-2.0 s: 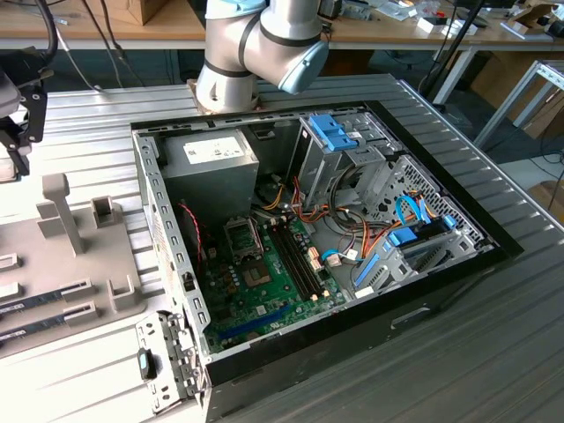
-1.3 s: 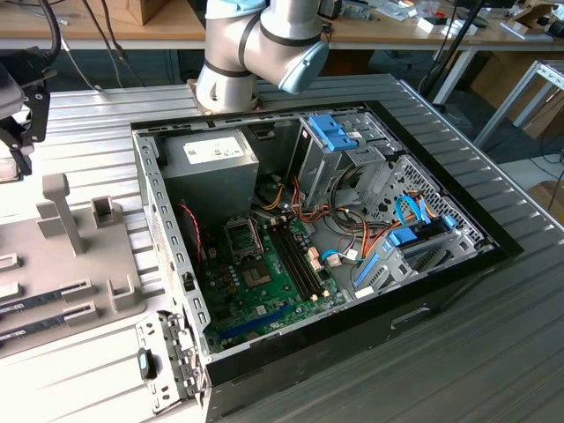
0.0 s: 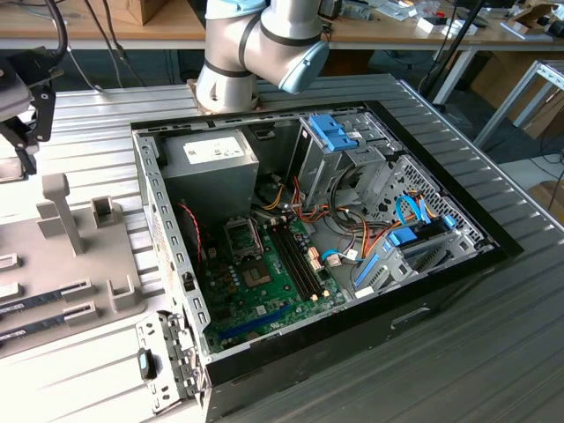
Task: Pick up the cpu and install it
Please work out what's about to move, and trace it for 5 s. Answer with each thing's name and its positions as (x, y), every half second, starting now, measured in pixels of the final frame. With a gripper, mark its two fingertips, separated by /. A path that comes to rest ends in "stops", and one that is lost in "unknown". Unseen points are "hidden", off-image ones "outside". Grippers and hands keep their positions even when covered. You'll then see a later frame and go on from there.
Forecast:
square silver CPU chip: (7, 170) (9, 169) (11, 169) (12, 169) (15, 169) (17, 168) (19, 168) (24, 168) (29, 167) (34, 167) (39, 166)
gripper: (25, 168)/outside (27, 167)/outside (29, 167)/outside (31, 167)/outside (34, 166)/outside (37, 166)/outside (40, 166)/outside (43, 165)/(1, 171) (47, 165)/(5, 171) (53, 164)/(12, 170) (58, 164)/(17, 170)

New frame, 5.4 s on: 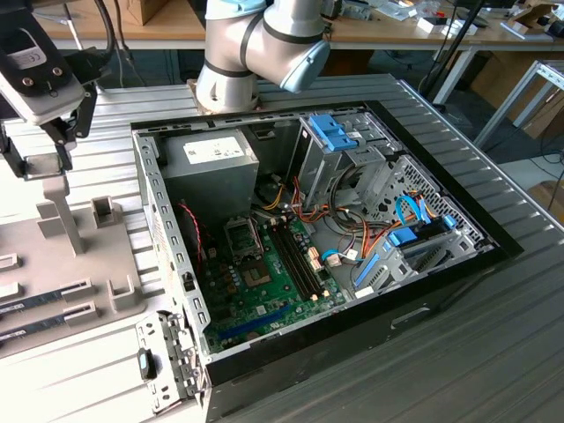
square silver CPU chip: (43, 166) (46, 166) (48, 165) (50, 165) (53, 165) (55, 165) (58, 164) (61, 164) (62, 164) stops
gripper: (62, 163)/(21, 169) (65, 163)/(24, 169) (67, 163)/(26, 169) (69, 163)/(28, 168) (71, 162)/(31, 168) (74, 162)/(34, 168) (76, 162)/(36, 168) (78, 162)/(38, 167) (80, 161)/(40, 167) stops

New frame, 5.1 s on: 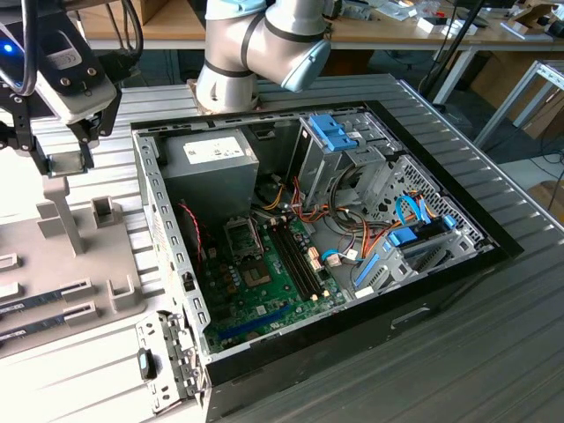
square silver CPU chip: (66, 163) (68, 163) (70, 163) (73, 163) (80, 162) (84, 161) (87, 161) (88, 161) (90, 161) stops
gripper: (84, 161)/(45, 167) (85, 161)/(46, 167) (87, 161)/(48, 166) (90, 161)/(51, 166) (92, 160)/(53, 166) (101, 159)/(63, 165) (103, 159)/(65, 165) (105, 159)/(67, 164) (106, 159)/(69, 164) stops

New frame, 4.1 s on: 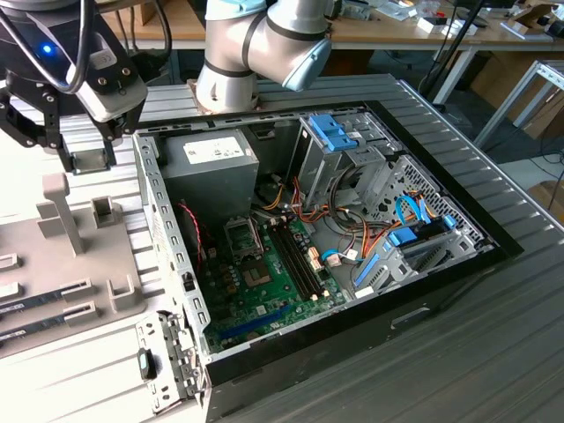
square silver CPU chip: (90, 160) (92, 160) (94, 160) (96, 160) (98, 160) (99, 160) (101, 160) (102, 160) (104, 160) stops
gripper: (107, 159)/(69, 164) (108, 159)/(71, 164) (110, 159)/(73, 164) (113, 158)/(76, 164) (114, 158)/(78, 163) (116, 158)/(79, 163) (117, 158)/(81, 163) (118, 158)/(82, 163) (120, 158)/(83, 163) stops

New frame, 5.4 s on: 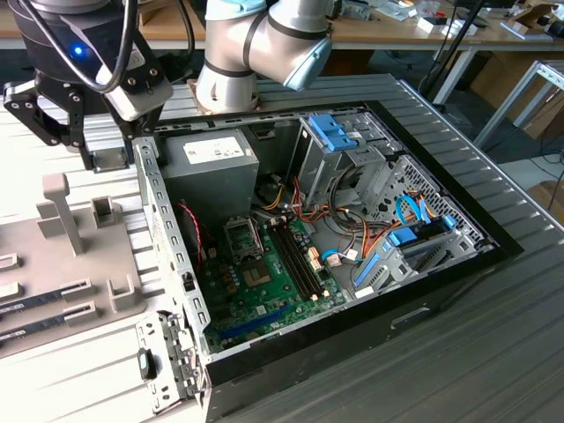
square silver CPU chip: (110, 160) (113, 159) (116, 159) (118, 159) (120, 159) (122, 159) (123, 158) (125, 158) (127, 158) stops
gripper: (125, 157)/(89, 163) (128, 157)/(92, 162) (131, 157)/(96, 162) (134, 157)/(98, 162) (135, 157)/(100, 162) (137, 157)/(102, 162) (139, 157)/(104, 162) (141, 157)/(106, 162) (142, 156)/(107, 161) stops

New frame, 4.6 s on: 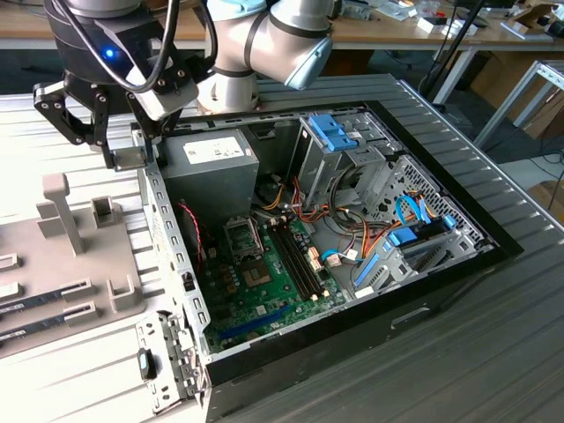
square silver CPU chip: (130, 158) (132, 158) (134, 158) (136, 158) (138, 158) (140, 158) (141, 157) (143, 157) (145, 157) (148, 157) (151, 156)
gripper: (145, 156)/(110, 161) (146, 156)/(112, 161) (148, 156)/(114, 161) (150, 156)/(116, 161) (152, 156)/(118, 161) (154, 156)/(120, 161) (156, 156)/(122, 161) (158, 156)/(125, 161) (160, 156)/(126, 161) (163, 156)/(129, 161) (166, 155)/(133, 160)

